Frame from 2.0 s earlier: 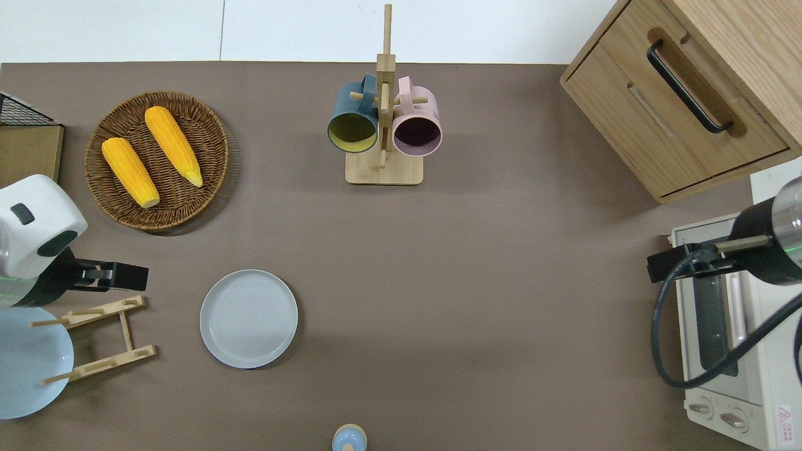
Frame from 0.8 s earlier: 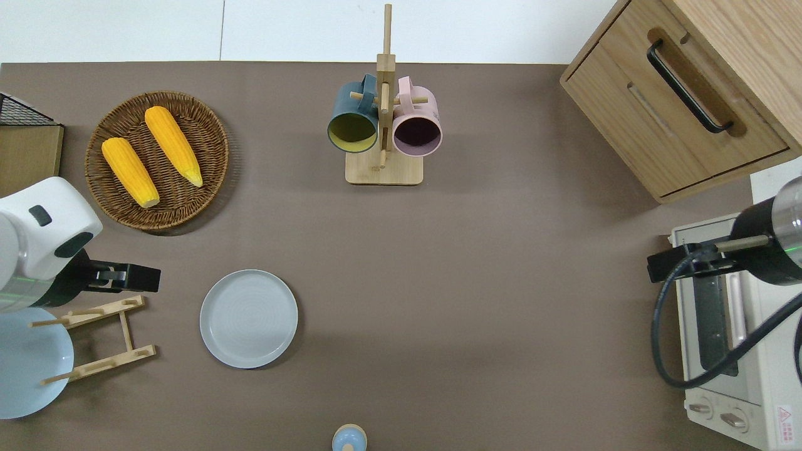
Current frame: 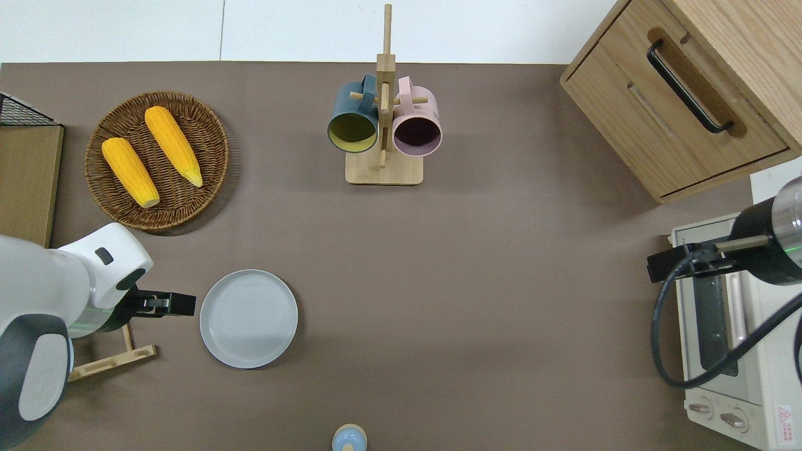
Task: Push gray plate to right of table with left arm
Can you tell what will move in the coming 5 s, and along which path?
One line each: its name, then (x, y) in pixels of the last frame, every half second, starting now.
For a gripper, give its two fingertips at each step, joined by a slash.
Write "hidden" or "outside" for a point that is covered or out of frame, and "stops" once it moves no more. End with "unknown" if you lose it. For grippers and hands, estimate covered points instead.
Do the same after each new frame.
gray plate: (248, 318) (248, 318) (248, 318) (248, 318) (249, 318) (253, 319) (264, 321) (292, 323) (320, 325) (353, 323) (391, 318)
robot's left gripper: (188, 311)/(131, 311) (200, 325)/(147, 325) (213, 333)/(164, 334) (228, 334)/(182, 335) (235, 334)/(192, 335) (218, 333)/(211, 333) (216, 331)/(214, 331) (237, 331)/(236, 331) (276, 333)/(276, 333) (310, 334)/(309, 334) (348, 328)/(347, 328)

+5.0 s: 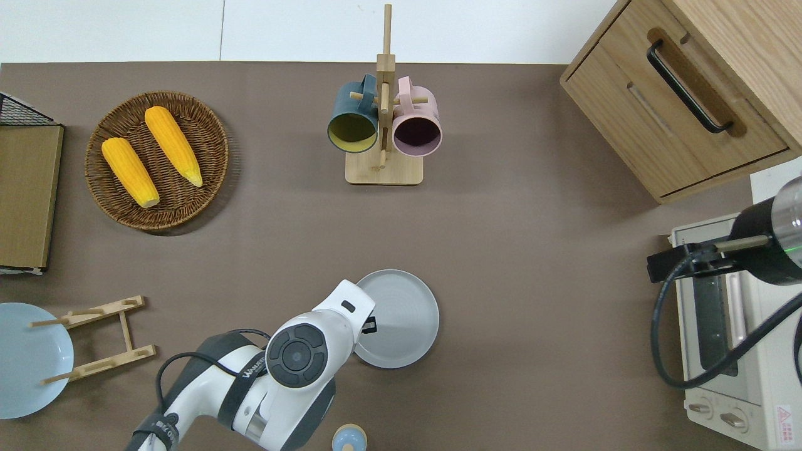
gray plate: (391, 318) (422, 316) (452, 315) (476, 320) (495, 323) (502, 322) stops
robot's left gripper: (348, 328)/(347, 328) (373, 327)/(372, 327) (408, 328)/(407, 328) (438, 332)/(437, 332) (455, 334)/(454, 334) (462, 332)/(452, 333) (479, 327)/(437, 335) (474, 324)/(431, 333) (443, 312)/(398, 320) (407, 306)/(360, 313) (330, 307)/(277, 310)

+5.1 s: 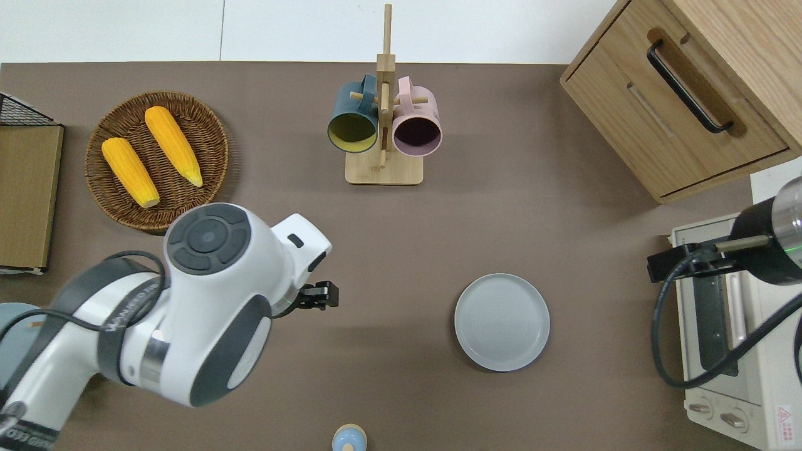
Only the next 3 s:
robot's left gripper: (318, 308)/(264, 310) (232, 311)/(175, 310) (147, 314)/(87, 312) (116, 305)/(52, 302) (116, 287)/(50, 284) (125, 286)/(59, 281) (127, 285)/(62, 280)

